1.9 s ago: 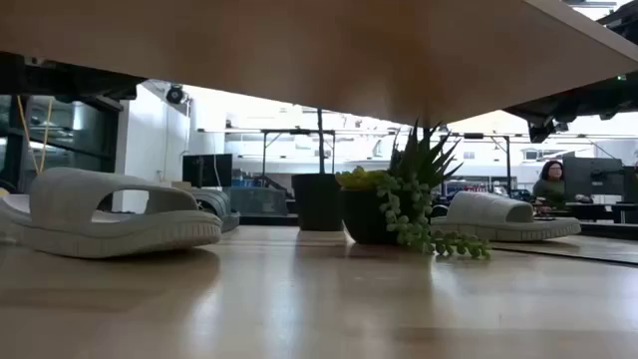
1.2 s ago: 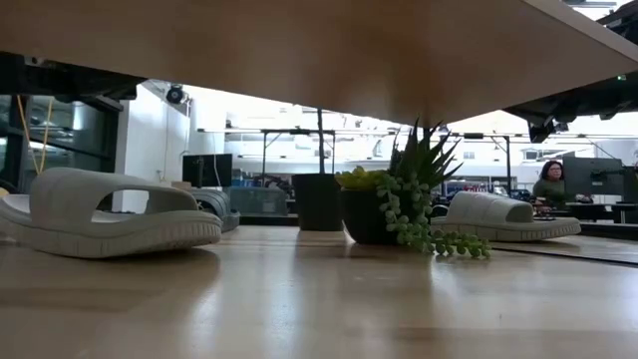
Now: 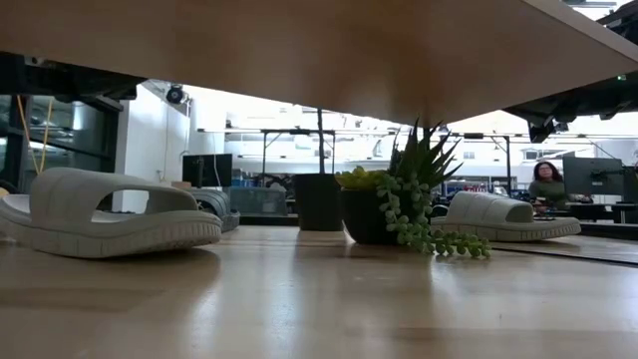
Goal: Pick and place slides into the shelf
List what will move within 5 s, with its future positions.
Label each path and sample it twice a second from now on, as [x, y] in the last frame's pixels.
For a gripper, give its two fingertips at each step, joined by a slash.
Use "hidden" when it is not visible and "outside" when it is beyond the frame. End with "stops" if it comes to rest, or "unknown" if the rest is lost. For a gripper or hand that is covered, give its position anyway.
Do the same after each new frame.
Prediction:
left gripper: [167, 68]/[173, 68] [167, 68]/[173, 68] [167, 68]/[173, 68] [168, 68]/[174, 68] [169, 69]/[175, 69] [168, 67]/[174, 67] [157, 55]/[162, 55] [150, 48]/[155, 48] outside outside outside
right gripper: [480, 100]/[485, 101] [480, 100]/[485, 101] [480, 100]/[485, 101] [479, 98]/[484, 99] [484, 90]/[489, 91] [488, 83]/[493, 84] outside outside outside outside outside

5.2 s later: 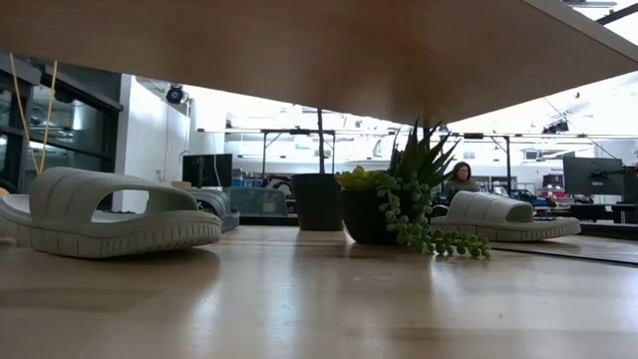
right gripper: outside outside outside outside outside outside [482, 116]/[487, 120] [471, 144]/[476, 147] [466, 156]/[471, 158] [450, 165]/[483, 180] [453, 172]/[507, 189]

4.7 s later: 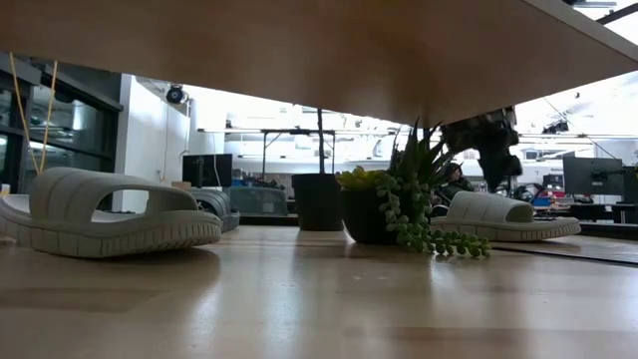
right gripper: [440, 168]/[492, 192] [461, 175]/[517, 187] [486, 149]/[501, 153] [498, 143]/[509, 150] [501, 140]/[514, 150] [502, 135]/[515, 148] [514, 135]/[527, 149] [522, 159]/[537, 173] [516, 180]/[531, 193] [504, 197]/[520, 210] [485, 206]/[504, 220]

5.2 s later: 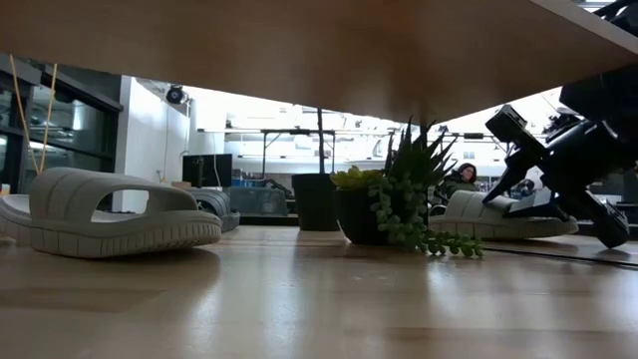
beige slide sandal: [496, 218] [494, 215] [493, 210] [497, 201] [495, 176] [499, 141] [496, 102] hidden hidden hidden hidden
right gripper: [482, 203]/[501, 217] [483, 200]/[500, 212] [485, 194]/[497, 200] [491, 178]/[501, 182] [492, 148]/[501, 152] [495, 112]/[505, 116] [493, 76]/[502, 80] [488, 57]/[497, 61] outside outside outside

